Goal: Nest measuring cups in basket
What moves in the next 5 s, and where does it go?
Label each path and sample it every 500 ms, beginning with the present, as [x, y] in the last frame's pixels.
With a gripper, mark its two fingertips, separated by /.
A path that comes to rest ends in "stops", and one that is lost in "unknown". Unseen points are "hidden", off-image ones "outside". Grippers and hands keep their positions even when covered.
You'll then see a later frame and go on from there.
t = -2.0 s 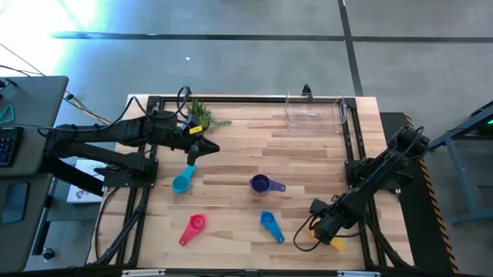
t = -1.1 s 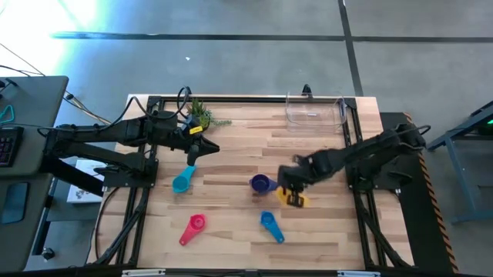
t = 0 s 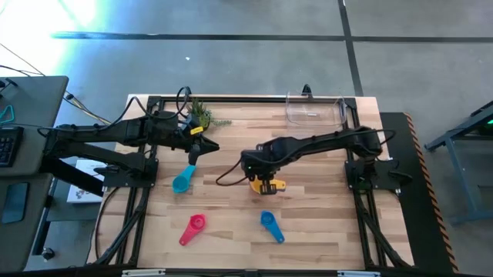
robot's right gripper: [260, 175]/[260, 175] [261, 175]/[261, 175] [260, 177]/[259, 172] [266, 177]/[266, 172] [279, 172]/[280, 167] [283, 178]/[284, 172] [287, 181]/[287, 176] [287, 182]/[287, 177] [279, 176]/[280, 171] [275, 176]/[276, 171] [275, 175]/[276, 170]

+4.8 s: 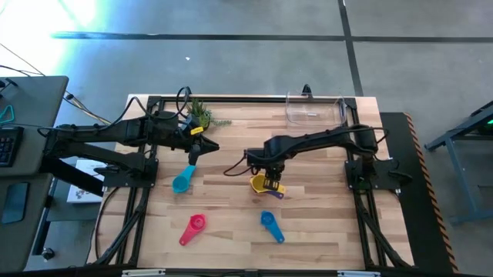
robot's left gripper: [218, 146]/[219, 148] [218, 146]/[219, 148] [218, 146]/[219, 148] [218, 146]/[219, 148] [218, 145]/[219, 147] [216, 151]/[217, 153] [198, 178]/[199, 180] [178, 184]/[180, 186] [167, 179]/[169, 181] [178, 179]/[180, 180] [178, 178]/[181, 178]
robot's right gripper: [273, 176]/[275, 170] [276, 181]/[277, 176] [275, 184]/[276, 179] [274, 184]/[275, 179] [276, 182]/[277, 177] [277, 173]/[279, 168] [284, 171]/[286, 166] [285, 171]/[288, 166] [283, 171]/[287, 166] stops

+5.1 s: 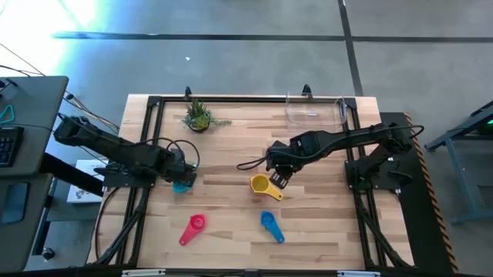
teal measuring cup: [183, 179] [183, 179] [183, 179] [183, 179] [186, 179] [195, 180] [208, 181] [217, 185] [225, 200] [224, 208] [222, 209]
robot's left gripper: [178, 177]/[181, 178] [172, 174]/[178, 176] [172, 178]/[177, 180] [171, 178]/[176, 180] [175, 179]/[177, 180] [180, 179]/[180, 180] [200, 178]/[200, 178] [211, 177]/[211, 177] [219, 193]/[219, 193] [220, 199]/[220, 200] [219, 198]/[219, 199]

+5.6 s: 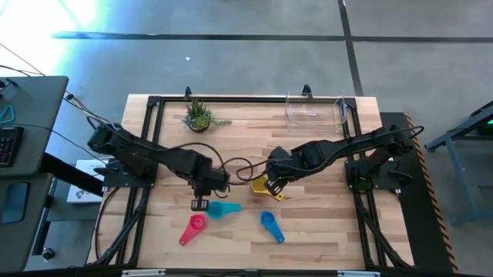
teal measuring cup: [221, 209] [221, 209] [221, 209] [221, 209] [221, 209] [221, 209] [221, 209] [221, 209] [230, 205] [226, 204] [246, 189]
robot's left gripper: [207, 189]/[207, 190] [194, 181]/[194, 182] [184, 165]/[184, 166] [180, 161]/[180, 162] stops
robot's right gripper: [275, 178]/[279, 174] [239, 177]/[243, 169] [217, 153]/[219, 144] [205, 156]/[207, 147] [204, 184]/[205, 175] [211, 200]/[211, 191] [215, 207]/[216, 199] [218, 205]/[218, 200] [220, 205]/[221, 202] [218, 200]/[218, 199] [226, 187]/[226, 187]

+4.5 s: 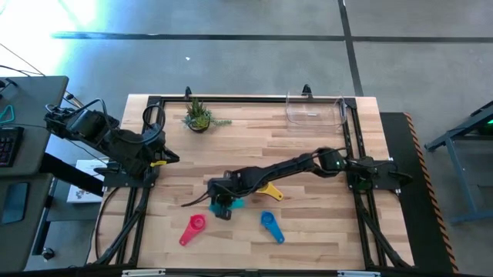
teal measuring cup: [226, 204] [246, 189] [267, 174] [287, 159] [280, 168] [273, 176] [266, 185] stops
robot's right gripper: [218, 200]/[218, 199] [226, 187]/[226, 187] [250, 163]/[250, 163] [281, 146]/[281, 146] [281, 157]/[281, 157] [264, 171]/[264, 171] [264, 175]/[264, 175] [264, 177]/[264, 177] [262, 178]/[264, 177] [262, 179]/[266, 176] [263, 177]/[267, 174]

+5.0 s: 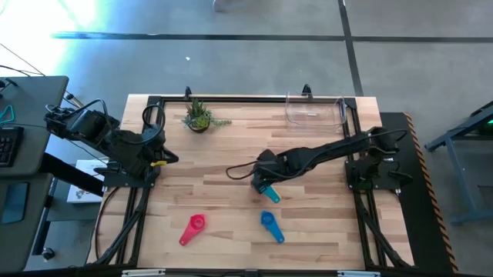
pink measuring cup: [193, 229] [193, 229] [193, 229] [193, 229] [193, 229] [193, 229] [194, 229] [195, 231] [195, 232] [213, 225] [242, 206]
robot's left gripper: [178, 158]/[178, 159] [176, 176]/[176, 178] [177, 184]/[178, 188] [188, 198]/[190, 201] [196, 209]/[198, 212] [196, 213]/[198, 217] [196, 213]/[198, 216] [196, 213]/[197, 217] [195, 220]/[196, 221] [210, 214]/[210, 214] [236, 199]/[236, 199]
robot's right gripper: [263, 177]/[267, 174] [258, 172]/[262, 169] [267, 167]/[271, 164] [277, 161]/[281, 157] [279, 156]/[283, 153] stops

